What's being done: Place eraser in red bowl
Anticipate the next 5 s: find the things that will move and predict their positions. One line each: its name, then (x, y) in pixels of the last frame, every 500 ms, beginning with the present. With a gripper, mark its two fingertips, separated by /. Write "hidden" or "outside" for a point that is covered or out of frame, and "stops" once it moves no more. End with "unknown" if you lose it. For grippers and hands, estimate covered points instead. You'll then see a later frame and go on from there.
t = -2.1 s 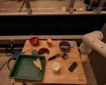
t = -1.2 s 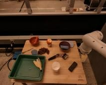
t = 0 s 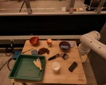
robot's right gripper: (82, 62)/(76, 51) (82, 63)/(75, 51) (82, 63)/(74, 52) (82, 64)/(73, 54) (82, 65)/(72, 55) (82, 66)/(71, 57) (81, 68)/(70, 59) (80, 68)/(69, 60) (79, 70)/(68, 62) (78, 71)/(67, 63) (77, 72)/(67, 64)

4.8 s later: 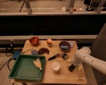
black eraser: (73, 67) (73, 67) (73, 67) (73, 66) (72, 66) (72, 66) (72, 66) (72, 66) (71, 64) (69, 61) (69, 61)
robot's right gripper: (77, 71)/(67, 64) (77, 72)/(66, 64) (76, 72)/(67, 65) (75, 72)/(68, 66) (72, 69)/(70, 68) (69, 65)/(69, 65) (69, 63)/(68, 62) (73, 67)/(67, 61) (76, 73)/(69, 62) (76, 72)/(69, 62) (77, 70)/(70, 59)

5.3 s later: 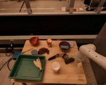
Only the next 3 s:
robot's right gripper: (76, 68)/(69, 58) (73, 68)/(68, 58) (71, 65)/(69, 61) (71, 63)/(70, 62) (71, 63)/(70, 62) (70, 61)/(70, 60) (69, 58)/(68, 57)

